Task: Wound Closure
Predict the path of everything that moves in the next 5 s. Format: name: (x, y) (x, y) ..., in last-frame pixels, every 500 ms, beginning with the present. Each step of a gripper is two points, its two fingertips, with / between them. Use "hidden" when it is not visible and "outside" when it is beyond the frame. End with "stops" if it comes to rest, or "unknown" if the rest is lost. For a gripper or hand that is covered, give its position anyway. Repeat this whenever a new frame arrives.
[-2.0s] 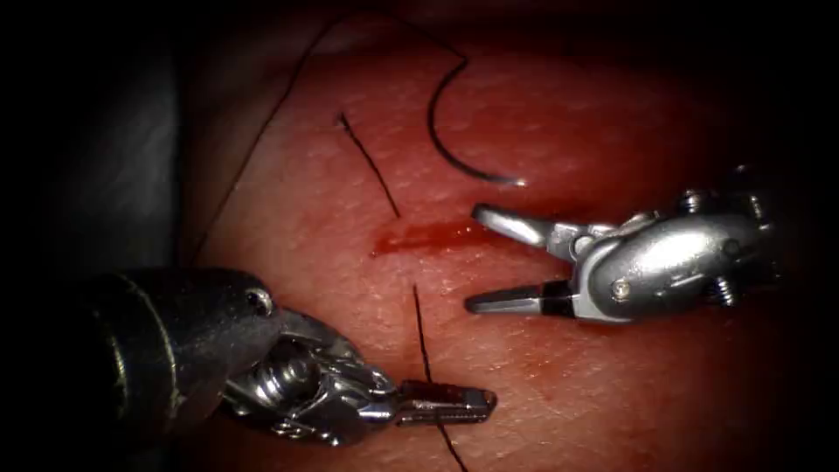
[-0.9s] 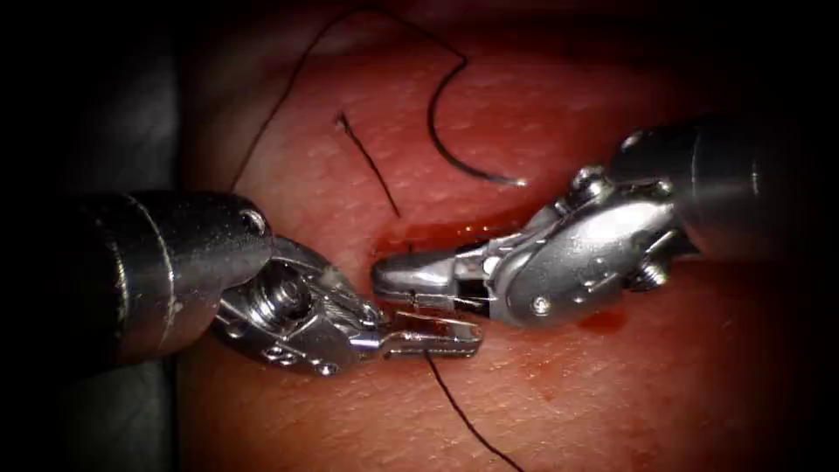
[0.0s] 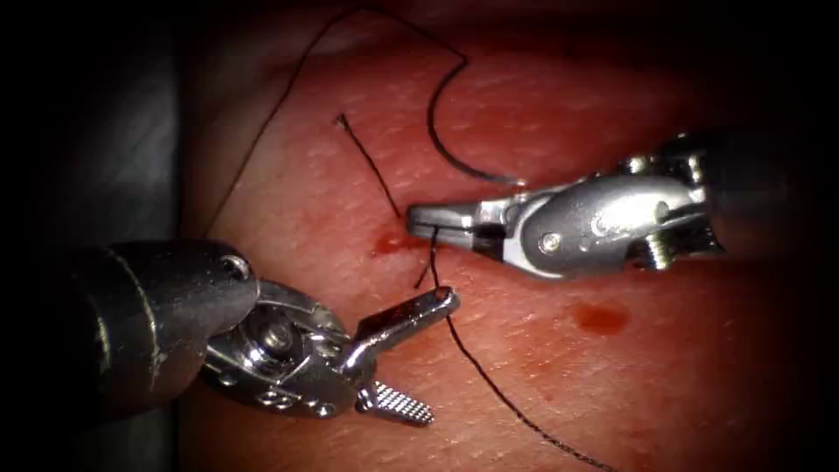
black suture thread: (367, 233) (375, 233) (376, 233) (378, 233) (377, 233) (368, 234) (340, 236) (320, 231) (315, 227) (315, 226) (328, 226)
left gripper: (454, 296)/(431, 418) (489, 325)/(477, 437) (538, 334)/(528, 444) (571, 328)/(565, 434) (601, 344)/(600, 426) (606, 385)/(604, 404) (468, 384)/(467, 402) (344, 342)/(344, 359) (308, 329)/(307, 345) (313, 329)/(312, 345) (359, 323)/(357, 340)
right gripper: (408, 212)/(408, 227) (407, 180)/(407, 194) (401, 176)/(401, 189) (401, 177)/(401, 191) (401, 182)/(401, 195) (407, 189)/(407, 202) (433, 213)/(433, 226) (430, 217)/(430, 274) (433, 185)/(433, 248) (439, 149)/(439, 171) (397, 170)/(397, 184)

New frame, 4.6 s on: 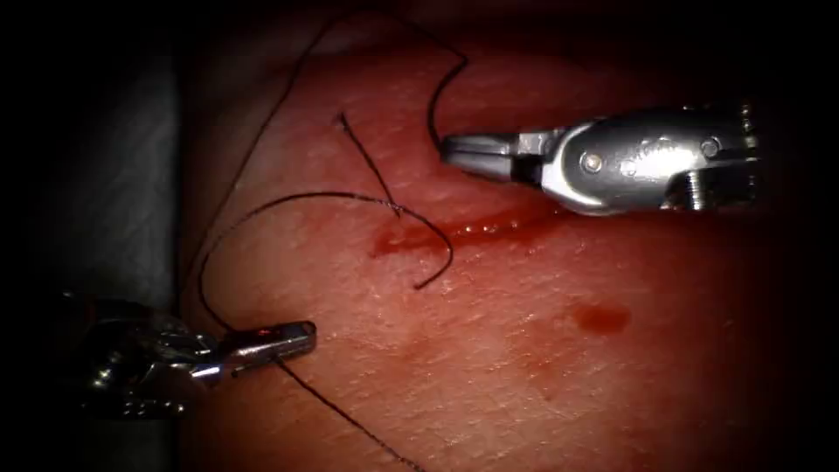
black suture thread: (315, 226) (331, 226) (342, 227) (343, 230) (345, 231) (346, 231) (342, 232) (332, 229) stops
left gripper: (315, 329)/(313, 345) (370, 322)/(367, 338) (420, 335)/(416, 351) (455, 358)/(450, 376) (469, 367)/(463, 385) (477, 380)/(471, 399) (466, 398)/(458, 419) (403, 341)/(390, 362) (361, 280)/(349, 298) (342, 240)/(333, 257) (336, 174)/(326, 191)
right gripper: (440, 142)/(440, 156) (386, 177)/(386, 191) (335, 204)/(335, 219) (309, 229)/(309, 244) (305, 211)/(305, 265) (307, 188)/(305, 281) (316, 189)/(314, 280) (327, 193)/(326, 283) (330, 203)/(331, 293) (326, 216)/(333, 305) (320, 258)/(336, 329)

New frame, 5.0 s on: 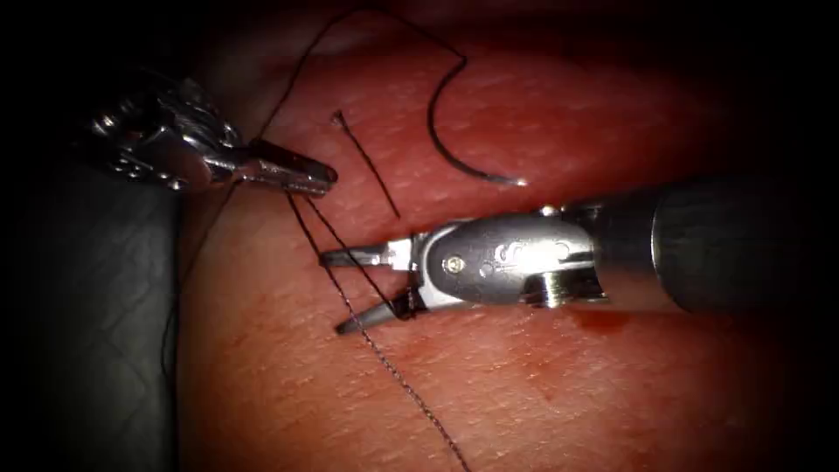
black suture thread: (328, 226) (329, 227) (331, 228) (335, 228) stops
left gripper: (336, 174)/(326, 191) (340, 175)/(332, 191) (345, 175)/(338, 191) (357, 172)/(351, 189) (370, 163)/(364, 180) (367, 167)/(361, 184) (356, 181)/(351, 196) (344, 196)/(340, 210) (337, 202)/(333, 217) (320, 206)/(315, 222) (321, 198)/(314, 215)
right gripper: (320, 258)/(336, 329) (316, 283)/(326, 324) (312, 295)/(320, 324) (306, 263)/(326, 342) (299, 264)/(325, 354) (295, 249)/(325, 342) (297, 224)/(325, 323) (307, 224)/(334, 321) (320, 228)/(348, 321) (343, 217)/(369, 310) (349, 218)/(371, 310)

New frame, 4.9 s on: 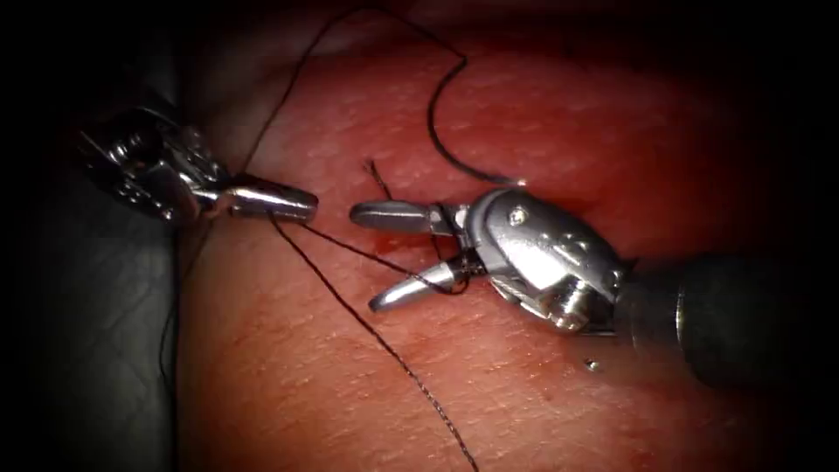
left gripper: (317, 201)/(311, 218) (334, 187)/(329, 204) (351, 173)/(347, 190) (354, 173)/(350, 190) (355, 197)/(351, 211) (364, 218)/(362, 233) (369, 237)/(367, 252) (371, 242)/(371, 256) (369, 239)/(369, 254) (364, 236)/(364, 252) (336, 114)/(337, 129)
right gripper: (350, 214)/(371, 307) (347, 237)/(369, 322) (345, 260)/(367, 336) (339, 247)/(361, 317) (337, 206)/(354, 272) (347, 173)/(343, 234) (379, 159)/(357, 210) (395, 159)/(362, 207) (389, 158)/(353, 204) (383, 165)/(374, 177) (381, 176)/(372, 188)

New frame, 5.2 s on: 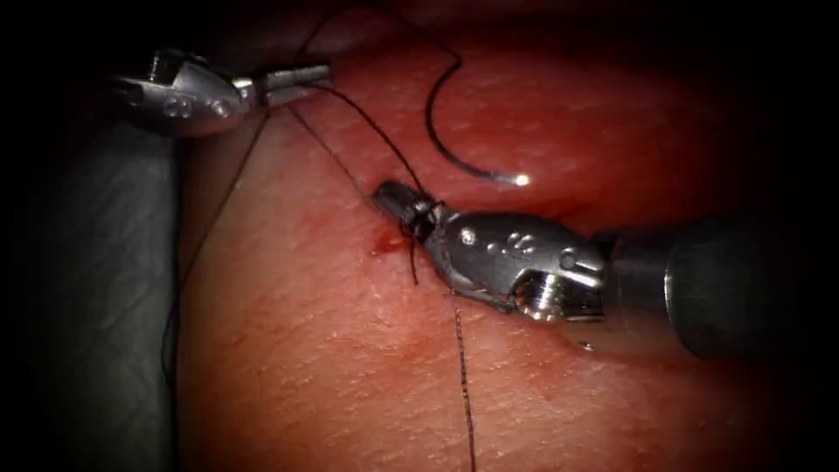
black suture thread: (341, 207) (345, 200) (346, 195) (343, 194) (339, 194) (334, 194) (330, 195) (331, 197) (330, 202) (326, 213) (322, 224)
left gripper: (329, 69)/(330, 85) (341, 30)/(343, 43) (351, 6)/(353, 15) outside outside outside outside outside outside outside (281, 135)/(278, 155)
right gripper: (383, 184)/(374, 195) (384, 230)/(374, 242) (390, 254)/(380, 266) (397, 294)/(386, 308) (399, 320)/(389, 334) (399, 323)/(390, 336) (396, 330)/(385, 345) (392, 342)/(381, 357) (401, 340)/(390, 359) (425, 317)/(410, 347) (448, 295)/(431, 336)

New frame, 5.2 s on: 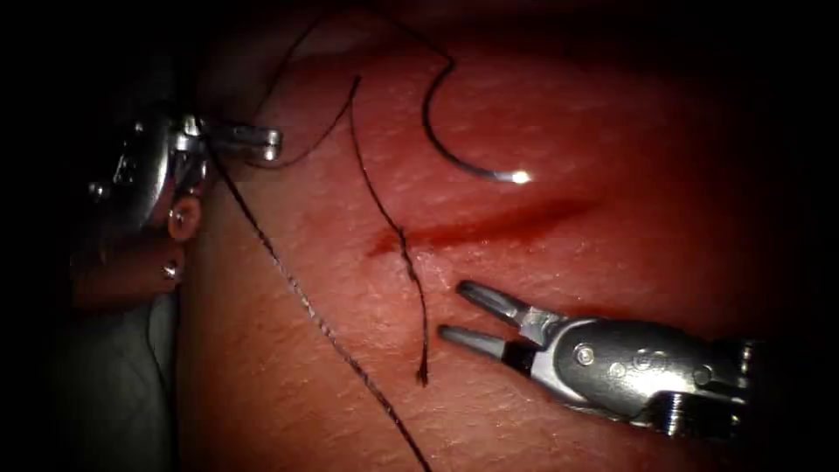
black suture thread: (320, 228) (323, 233) (323, 239) (328, 239) (334, 240) (343, 242) (355, 244) stops
left gripper: (281, 135)/(278, 155) (288, 226)/(283, 244) (321, 291)/(316, 312) (337, 288)/(332, 309) (333, 270)/(329, 288) (343, 245)/(340, 263) (374, 237)/(369, 255) (374, 234)/(368, 251) (373, 231)/(368, 249) (370, 231)/(365, 249) (360, 245)/(355, 262)
right gripper: (458, 286)/(439, 332) (372, 235)/(367, 249) (317, 172)/(312, 189) (265, 149)/(262, 168) (301, 204)/(306, 227) (348, 254)/(359, 271) (385, 274)/(398, 288) (386, 298)/(415, 318) (372, 312)/(436, 347) (393, 351)/(421, 365) (398, 351)/(412, 356)

